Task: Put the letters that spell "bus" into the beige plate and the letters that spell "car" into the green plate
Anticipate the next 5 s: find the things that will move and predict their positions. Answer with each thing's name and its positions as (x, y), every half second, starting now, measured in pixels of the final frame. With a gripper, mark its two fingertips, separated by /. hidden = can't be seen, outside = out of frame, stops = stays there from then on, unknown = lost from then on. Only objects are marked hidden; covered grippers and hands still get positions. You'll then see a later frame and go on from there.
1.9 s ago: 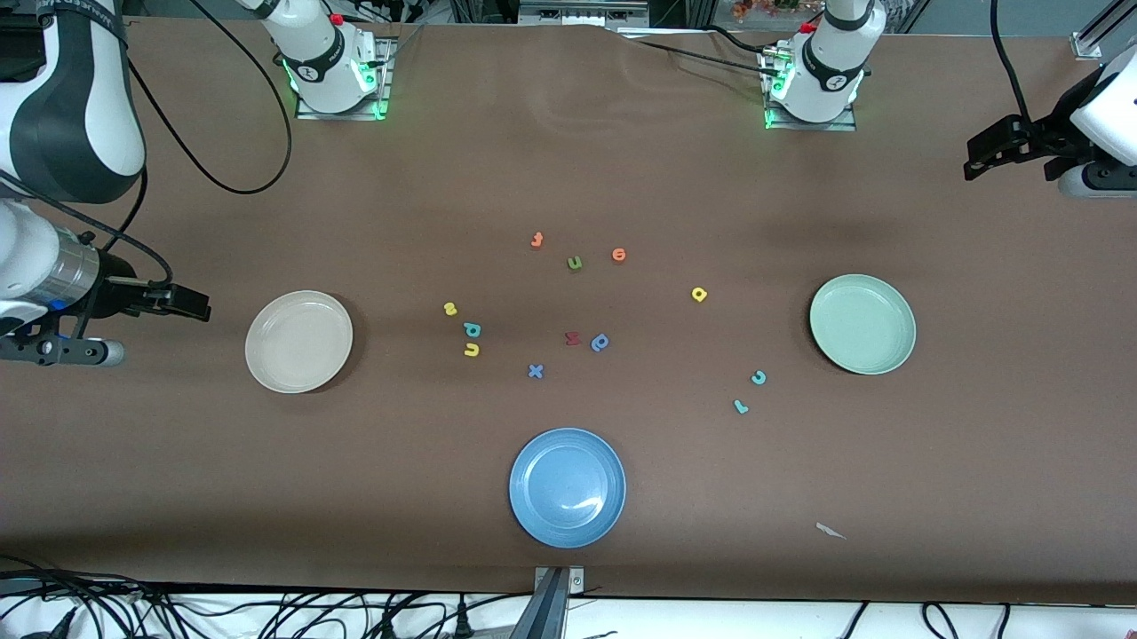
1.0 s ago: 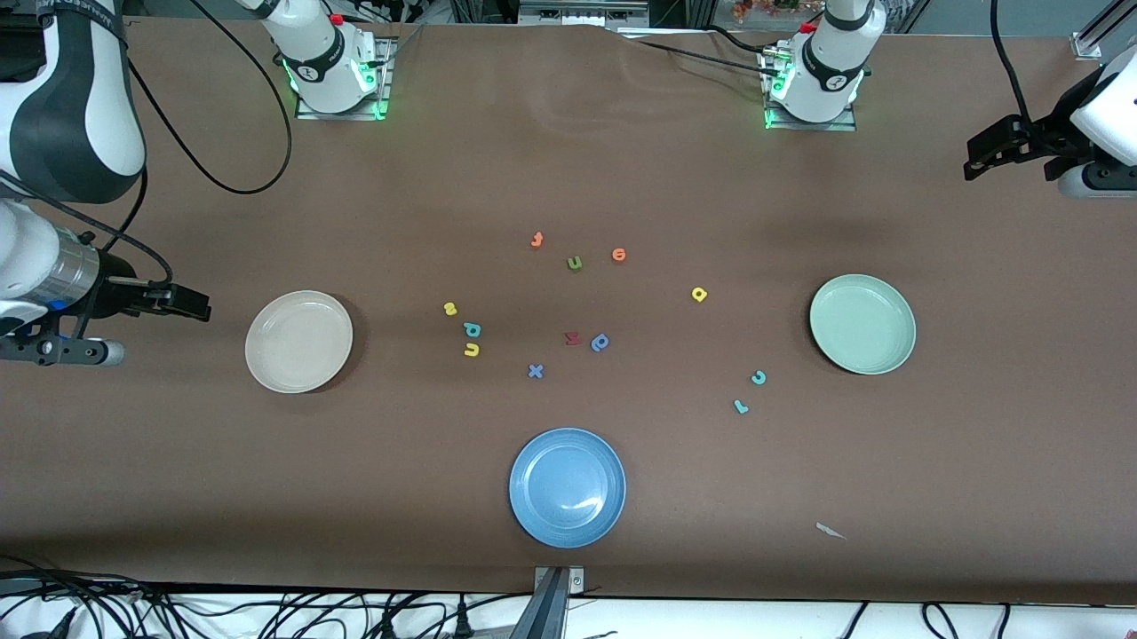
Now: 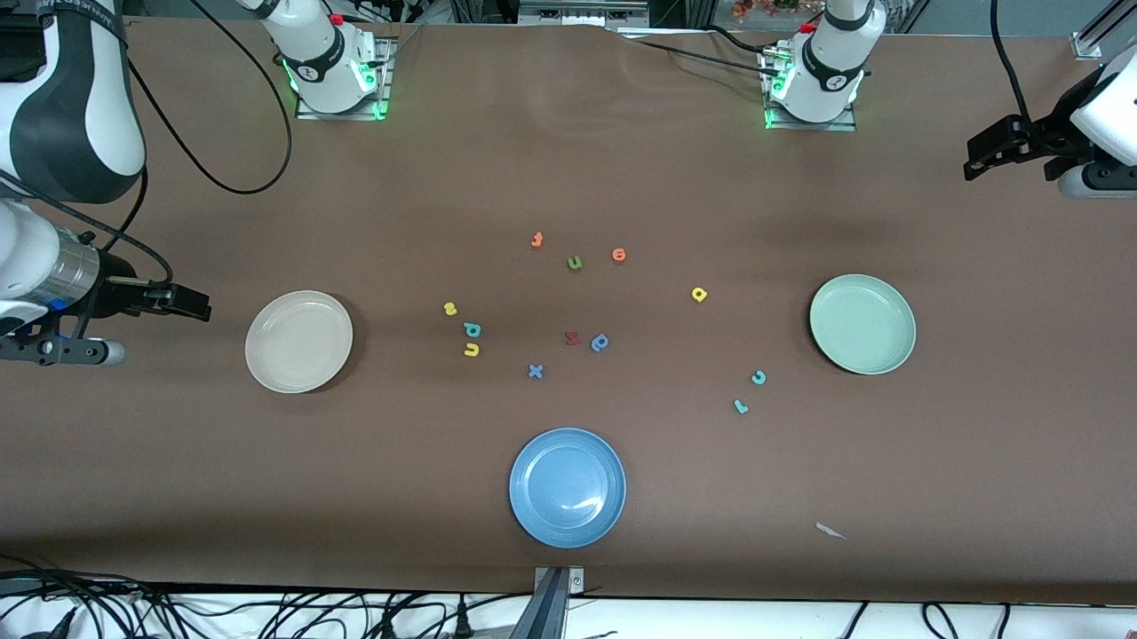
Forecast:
robot's left gripper: (968, 172)/(1042, 173) (968, 172)/(1042, 173) (969, 172)/(1043, 173) (969, 172)/(1043, 173) (969, 172)/(1043, 173) (963, 171)/(1036, 173) (949, 171)/(1019, 176) (921, 179)/(989, 186) (876, 216)/(937, 224) (790, 256)/(846, 265) (734, 272)/(785, 280)
robot's right gripper: (143, 311)/(206, 316) (151, 311)/(214, 315) (227, 317)/(289, 316) (342, 321)/(398, 314) (402, 314)/(450, 304) (419, 306)/(462, 297) (429, 305)/(462, 298) (437, 307)/(461, 302) stops

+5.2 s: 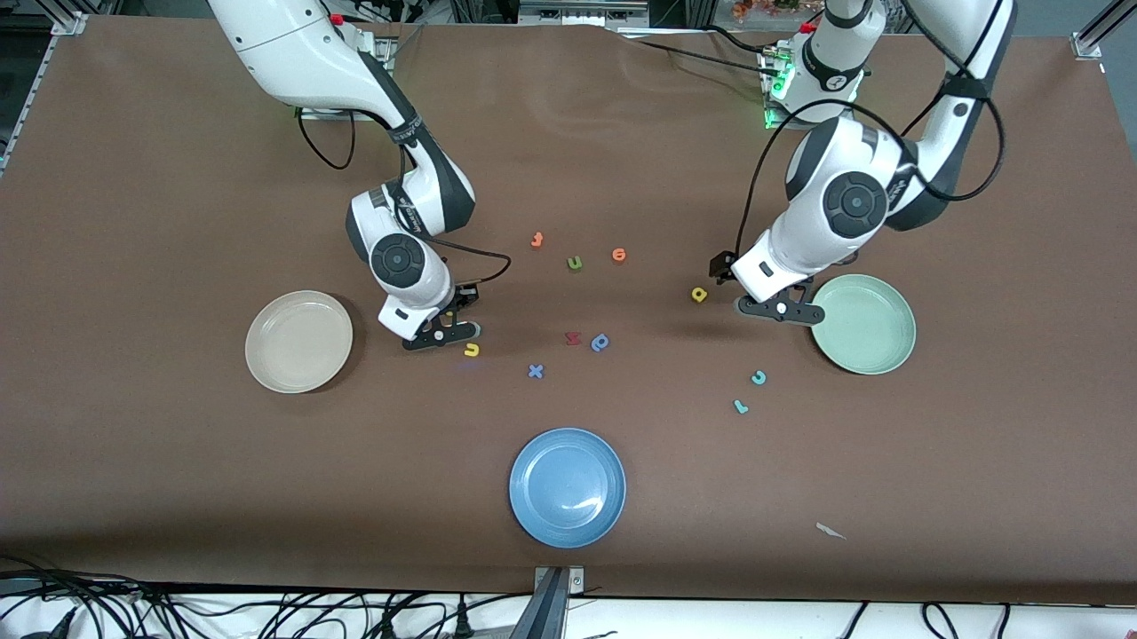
yellow letter s: (449, 309) (413, 321) hidden hidden (270, 346) stops
robot's left gripper: (720, 277)/(770, 285) (696, 278)/(741, 288) (677, 279)/(720, 290) (682, 282)/(722, 291) (688, 286)/(712, 292) (690, 287)/(706, 291) (696, 293)/(710, 297) (752, 302)/(768, 305) (838, 308)/(854, 314) (844, 304)/(864, 312) (834, 302)/(870, 315)
robot's right gripper: (446, 309)/(456, 307) (407, 315)/(419, 314) (289, 333)/(301, 332) (256, 337)/(268, 336) (257, 342)/(286, 339) (317, 345)/(368, 347) (403, 333)/(451, 340) (437, 337)/(483, 340) (451, 333)/(493, 334) (462, 332)/(491, 333) (470, 333)/(485, 333)

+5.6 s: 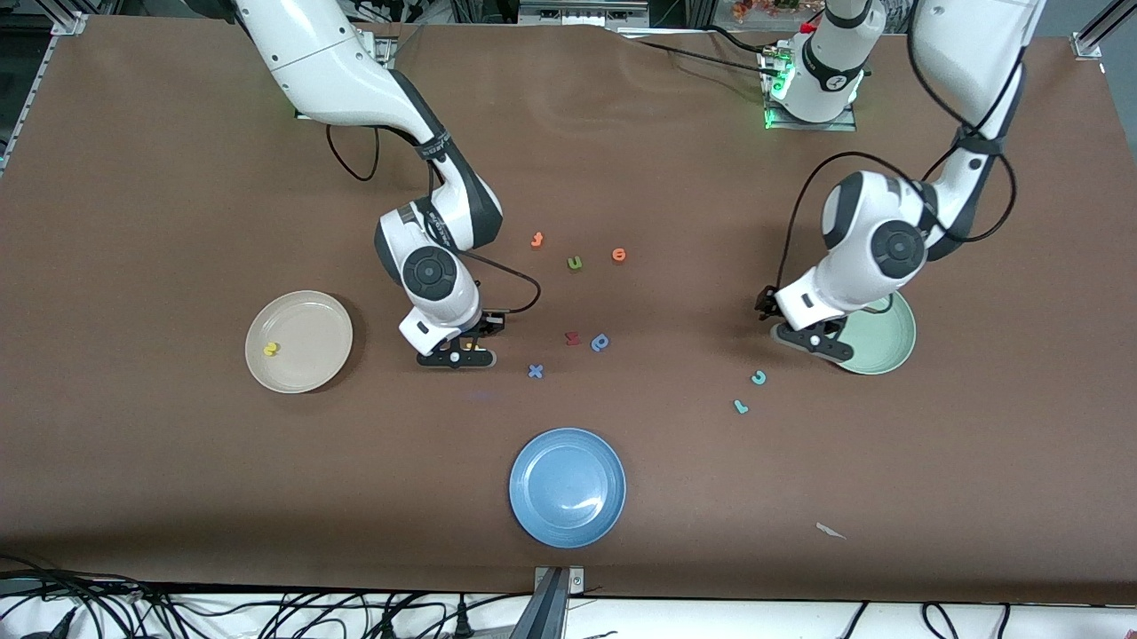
teal letter c: (759, 376) hidden hidden hidden hidden hidden hidden hidden (858, 323) (861, 322) hidden
robot's left gripper: (763, 315)/(799, 328) (740, 347)/(776, 359) (743, 360)/(780, 372) (742, 359)/(776, 370) (746, 367)/(774, 376) (746, 368)/(770, 376) (754, 373)/(763, 375) (782, 374)/(792, 377) (844, 332)/(853, 336) (874, 310)/(894, 318) (858, 311)/(894, 326)
robot's right gripper: (468, 332)/(482, 332) (410, 337)/(425, 337) (317, 344)/(332, 344) (296, 341)/(310, 341) (284, 350)/(329, 348) (348, 350)/(398, 355) (426, 344)/(471, 359) (452, 344)/(495, 358) (456, 343)/(492, 354) (463, 346)/(488, 353) (471, 349)/(483, 352)

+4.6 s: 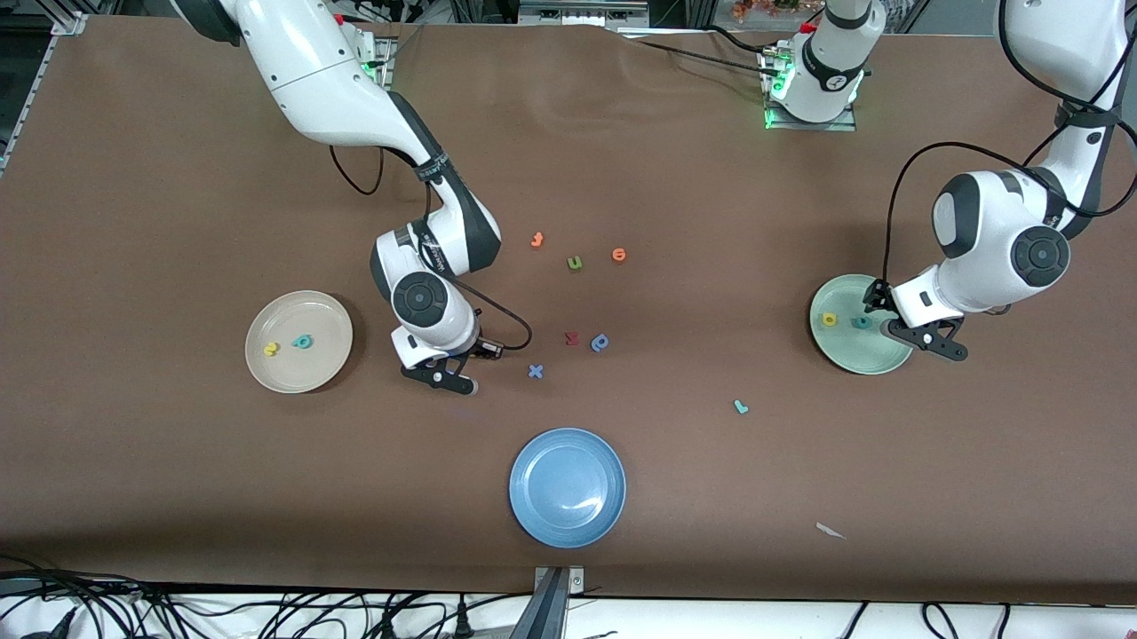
robot's left gripper: (869, 308)/(898, 320) (837, 318)/(873, 332) (760, 352)/(798, 363) (739, 392)/(777, 402) (718, 395)/(756, 403) (725, 397)/(757, 404) (731, 400)/(754, 404) (737, 402)/(749, 404) (741, 403)/(746, 404) (766, 379)/(771, 380) (849, 319)/(855, 320)
robot's right gripper: (465, 347)/(487, 353) (471, 349)/(483, 352) (456, 349)/(469, 353) (369, 341)/(384, 344) (312, 330)/(327, 331) (304, 327)/(326, 328) (246, 328)/(299, 332) (187, 326)/(245, 333) (168, 321)/(229, 328) (161, 323)/(223, 331) (145, 328)/(206, 331)

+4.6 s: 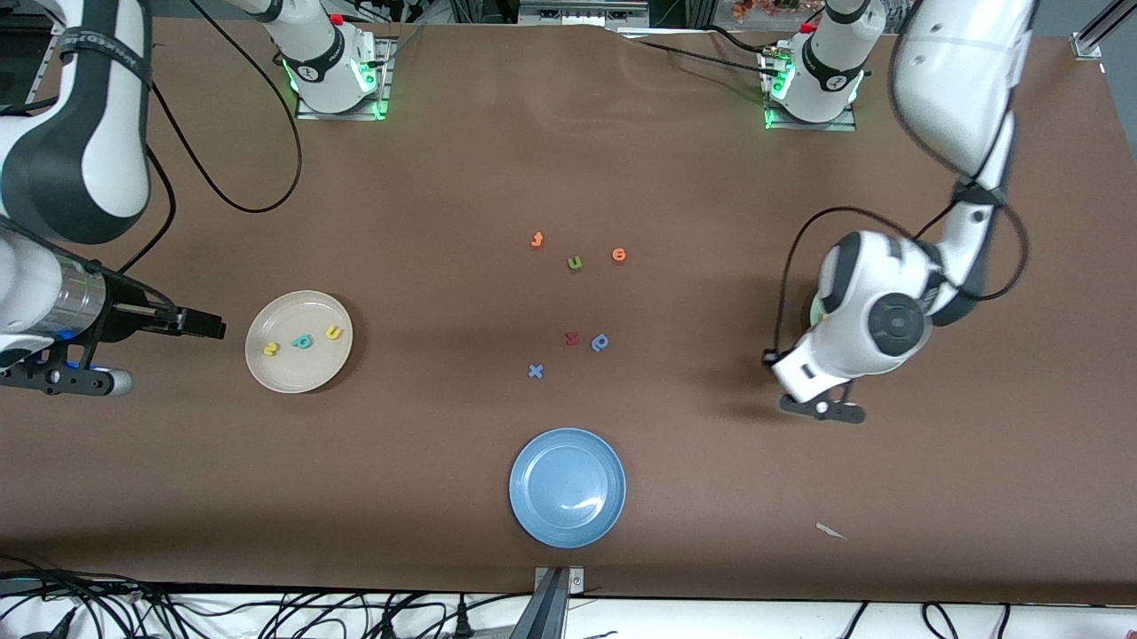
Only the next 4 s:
robot's left gripper: (777, 372)/(783, 373) (855, 312)/(861, 314) (896, 294)/(902, 295) (884, 292)/(906, 298) (875, 286)/(924, 298) (890, 262)/(949, 277) (972, 190)/(1052, 207) (974, 208)/(1054, 221) (967, 203)/(1046, 214)
robot's right gripper: (160, 324)/(221, 332) (139, 327)/(201, 330) (135, 312)/(199, 313) stops

